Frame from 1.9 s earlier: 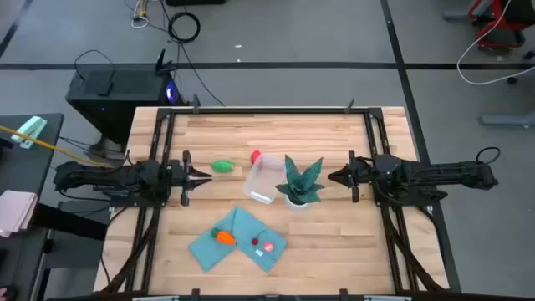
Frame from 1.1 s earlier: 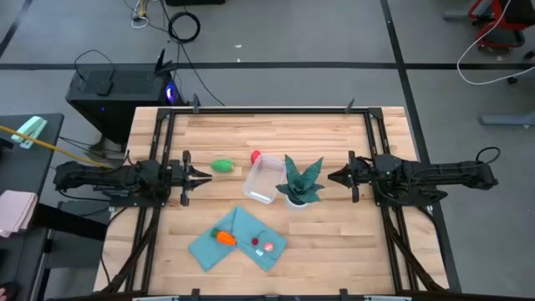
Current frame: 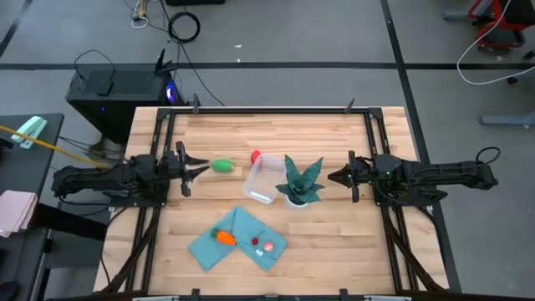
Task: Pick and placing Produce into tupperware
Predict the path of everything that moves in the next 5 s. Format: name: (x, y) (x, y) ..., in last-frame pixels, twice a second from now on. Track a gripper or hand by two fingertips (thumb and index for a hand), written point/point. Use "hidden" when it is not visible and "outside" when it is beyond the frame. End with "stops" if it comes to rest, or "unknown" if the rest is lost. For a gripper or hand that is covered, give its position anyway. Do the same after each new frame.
green toy vegetable: (222, 166) (222, 166) (222, 166) (222, 166) (222, 166) hidden hidden hidden (259, 165) (266, 185) (264, 187)
robot's left gripper: (210, 161)/(211, 166) (211, 141)/(215, 152) (226, 146)/(228, 157) (224, 156)/(225, 167) (227, 162)/(227, 173) (229, 163)/(228, 173) (229, 159)/(227, 169) (249, 140)/(248, 152) (265, 166)/(263, 177) (271, 182)/(267, 192) (268, 184)/(264, 195)

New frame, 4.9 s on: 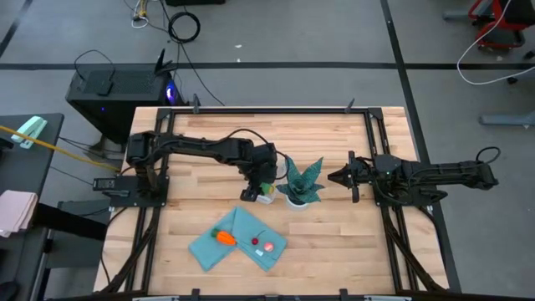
human hand: outside outside outside outside (203, 287)/(228, 295) (208, 283)/(235, 293) (215, 280)/(239, 291) (221, 279)/(240, 289) stops
robot's left gripper: (268, 184)/(264, 195) (266, 180)/(262, 193) (261, 153)/(257, 166) (255, 123)/(256, 134) (252, 135)/(247, 143) (246, 136)/(240, 142) (261, 141)/(255, 148) (263, 143)/(254, 150) (262, 150)/(252, 157) stops

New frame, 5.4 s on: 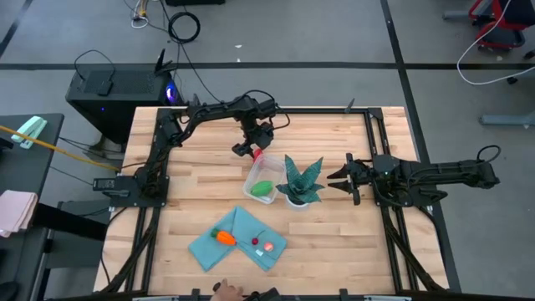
human hand: (224, 280)/(242, 288) (224, 281)/(241, 289) (222, 278)/(238, 287) (216, 280)/(238, 288) (209, 285)/(238, 290) (204, 289)/(239, 285) outside outside outside outside outside
robot's left gripper: (262, 149)/(254, 157) (263, 149)/(255, 156) (262, 149)/(256, 155) (259, 146)/(254, 151) (258, 139)/(254, 149) (259, 129)/(256, 140) (265, 143)/(262, 151) (261, 148)/(257, 157) (268, 148)/(264, 157) (269, 149)/(265, 159) (264, 150)/(260, 162)

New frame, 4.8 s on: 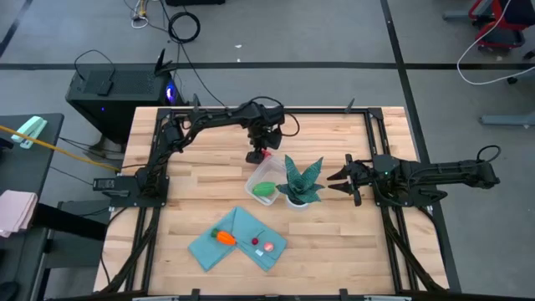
red toy strawberry: (263, 154) (262, 153) (262, 153) (261, 153) (260, 152) (260, 152) (258, 151) (256, 151) (254, 150) (249, 146) (235, 134)

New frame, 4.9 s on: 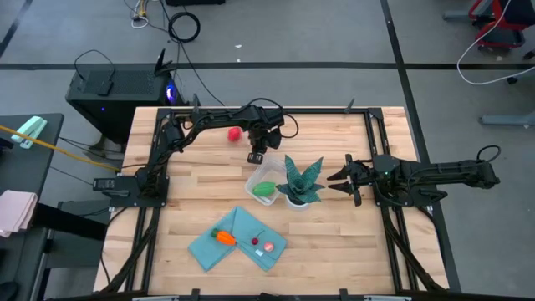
red toy strawberry: (235, 134) (235, 136) (235, 138) (236, 139) (236, 139) (236, 139) (236, 139) (248, 147) (261, 156) (271, 162) (275, 166)
human hand: outside (202, 292)/(236, 284) (201, 294)/(222, 287) (200, 297)/(208, 289) (202, 297)/(210, 288) (205, 297)/(212, 288) (205, 297)/(212, 288) outside outside outside outside
robot's left gripper: (264, 153)/(264, 153) (253, 132)/(252, 137) (241, 112)/(244, 119) (234, 133)/(238, 143) (234, 135)/(236, 146) (236, 136)/(238, 147) (236, 137)/(238, 146) (241, 130)/(242, 139) (258, 147)/(258, 157) (271, 162)/(268, 173) (275, 165)/(272, 176)

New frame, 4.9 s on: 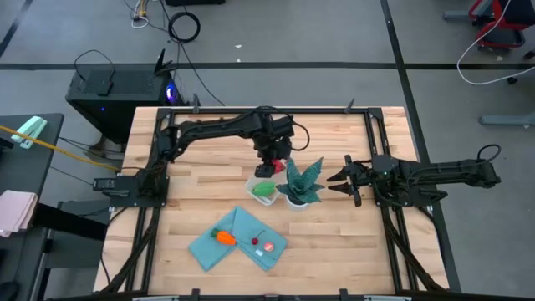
robot's left gripper: (276, 163)/(274, 174) (274, 167)/(271, 178) (276, 165)/(273, 177) (284, 135)/(285, 147) (270, 119)/(273, 129) (279, 98)/(279, 106) (288, 96)/(283, 106) (311, 60)/(312, 69) (297, 76)/(297, 79) (250, 96)/(250, 98) (234, 118)/(234, 119)
robot's right gripper: (328, 188)/(326, 181) (328, 188)/(326, 181) (328, 188)/(326, 181) (328, 188)/(326, 181) (327, 186)/(326, 179) (328, 157)/(330, 151) (324, 150)/(327, 144) (323, 151)/(326, 145) (323, 150)/(325, 145) (323, 152)/(325, 146) (319, 145)/(322, 140)

